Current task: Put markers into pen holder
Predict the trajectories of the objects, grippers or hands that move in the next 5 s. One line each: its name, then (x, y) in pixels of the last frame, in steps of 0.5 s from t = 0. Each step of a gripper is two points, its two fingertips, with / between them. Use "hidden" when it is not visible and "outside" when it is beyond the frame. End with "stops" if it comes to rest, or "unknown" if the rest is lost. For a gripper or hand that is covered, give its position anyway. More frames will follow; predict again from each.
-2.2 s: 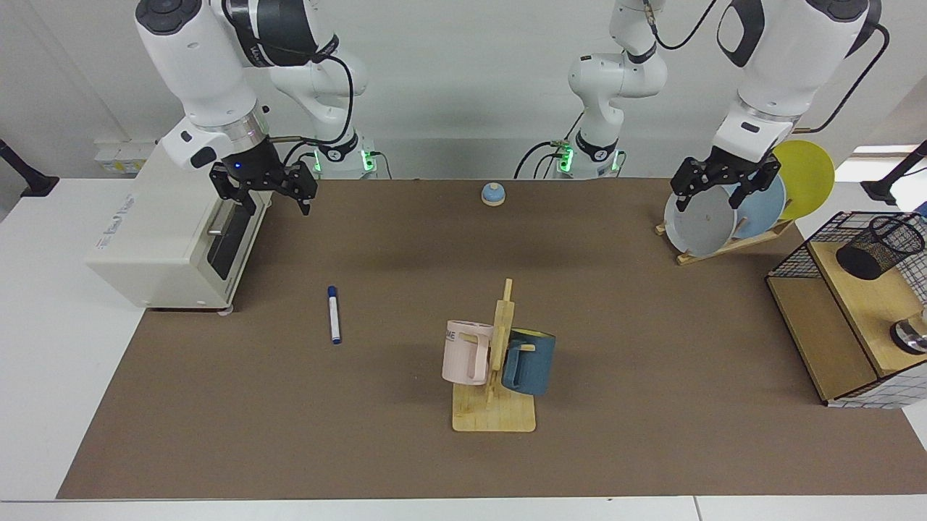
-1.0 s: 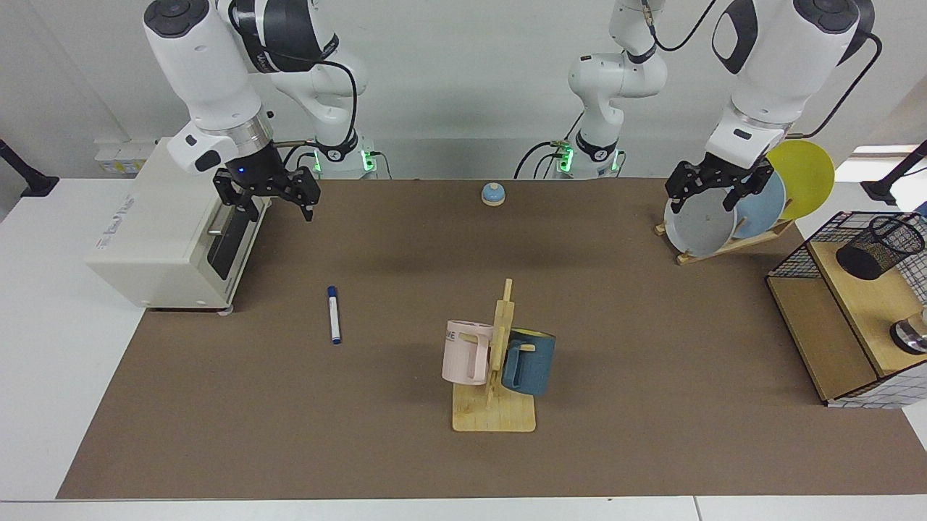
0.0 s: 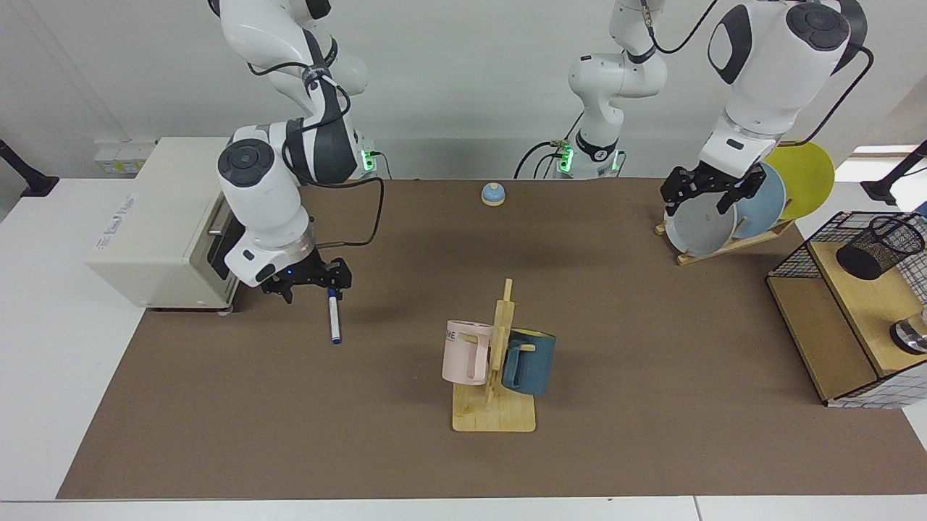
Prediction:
white marker with blue cap: (335, 314) (335, 314) (335, 314) (335, 314) (335, 314) (334, 313) (334, 306) (359, 274) (400, 241) (425, 228) (473, 209)
robot's left gripper: (671, 213)/(718, 211) (669, 214)/(716, 212) (668, 215)/(715, 212) (667, 215)/(714, 213) (667, 215)/(714, 213) (667, 215)/(714, 213) (667, 215)/(714, 213) (658, 214)/(704, 214) (638, 209)/(683, 211) (601, 200)/(646, 208) (562, 180)/(603, 204)
robot's right gripper: (293, 301)/(340, 298) (308, 327)/(351, 322) (305, 339)/(347, 334) (312, 340)/(346, 336) (325, 337)/(345, 334) (331, 336)/(339, 335) (335, 324)/(343, 324) (369, 282)/(377, 282) (399, 261)/(407, 261) (433, 243)/(441, 244) (465, 225)/(472, 226)

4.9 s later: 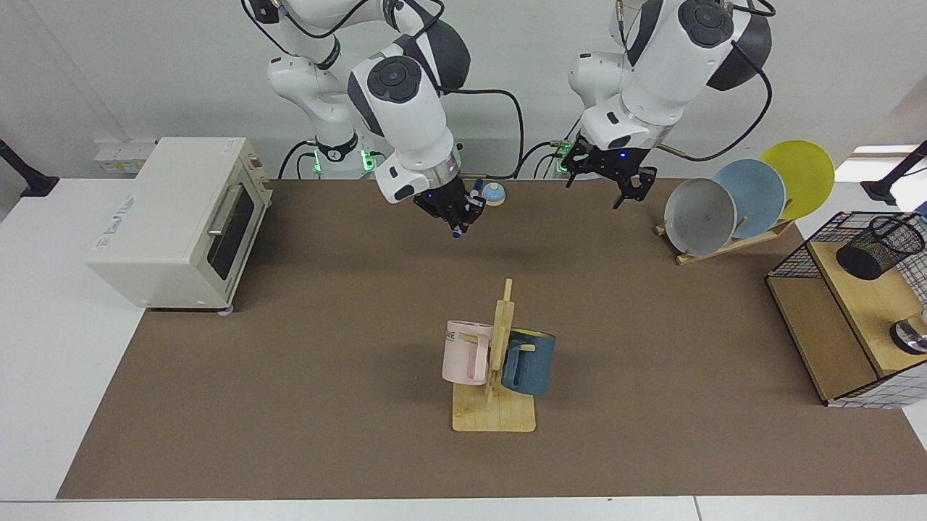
white marker with blue cap: (468, 210) (496, 204) (511, 196) (513, 190) (514, 186) (516, 185) (516, 185) (523, 187) (540, 196) (639, 219) (694, 218)
robot's left gripper: (567, 184)/(610, 205) (533, 164)/(567, 195) (517, 153)/(549, 185) (518, 157)/(546, 185) (522, 161)/(541, 181) (528, 169)/(533, 175) (528, 169)/(534, 175) (532, 172)/(538, 177) (565, 185)/(572, 190) (648, 199)/(656, 203) (749, 186)/(758, 189)
robot's right gripper: (459, 228)/(467, 229) (482, 223)/(488, 226) (493, 213)/(499, 217) (494, 206)/(499, 210) (497, 203)/(502, 207) (498, 202)/(504, 207) (491, 195)/(515, 213) (439, 217)/(478, 231) (320, 237)/(368, 237) (253, 209)/(307, 209) (242, 208)/(295, 209)

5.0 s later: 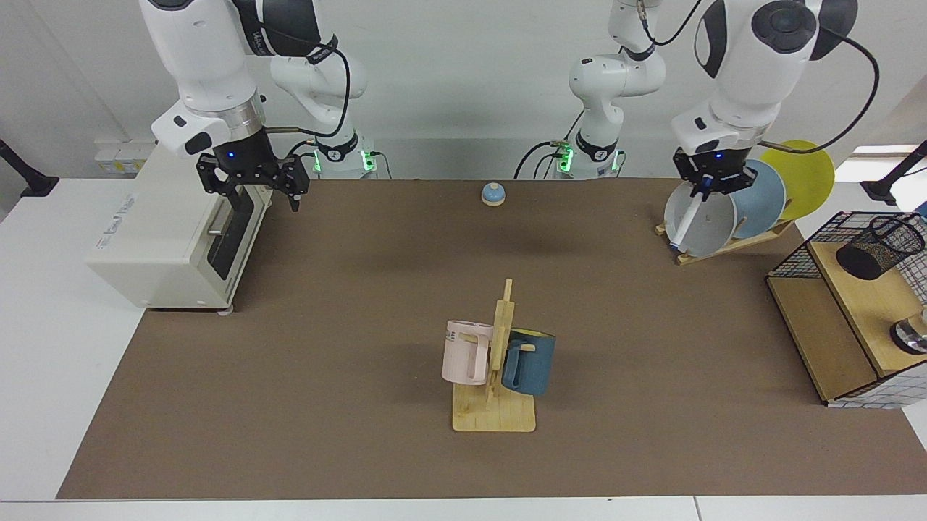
white marker with blue cap: (688, 219) (779, 206) (844, 209) (911, 217) hidden hidden hidden (894, 249) stops
robot's left gripper: (746, 186)/(756, 190) (821, 174)/(832, 178) (919, 175)/outside outside outside outside outside outside outside (925, 183)/outside (777, 195)/(840, 205)
robot's right gripper: (241, 208)/(295, 209) (240, 208)/(293, 209) (239, 200)/(292, 201) (244, 193)/(295, 193) (253, 193)/(304, 192) stops

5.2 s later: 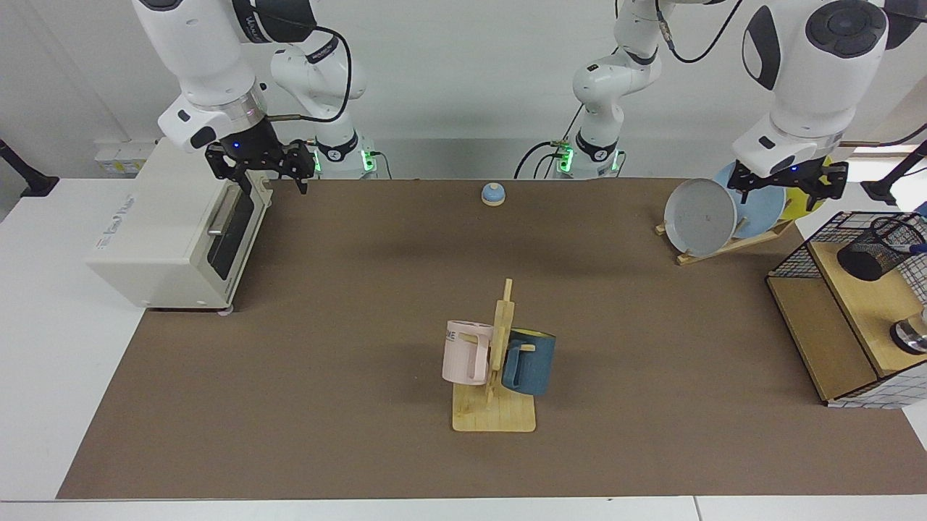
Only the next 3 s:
robot's left gripper: (738, 202)/(797, 206) (661, 211)/(708, 202) (636, 207)/(678, 194) (651, 206)/(694, 195) (655, 203)/(698, 194) (672, 199)/(716, 194) (686, 194)/(733, 195)

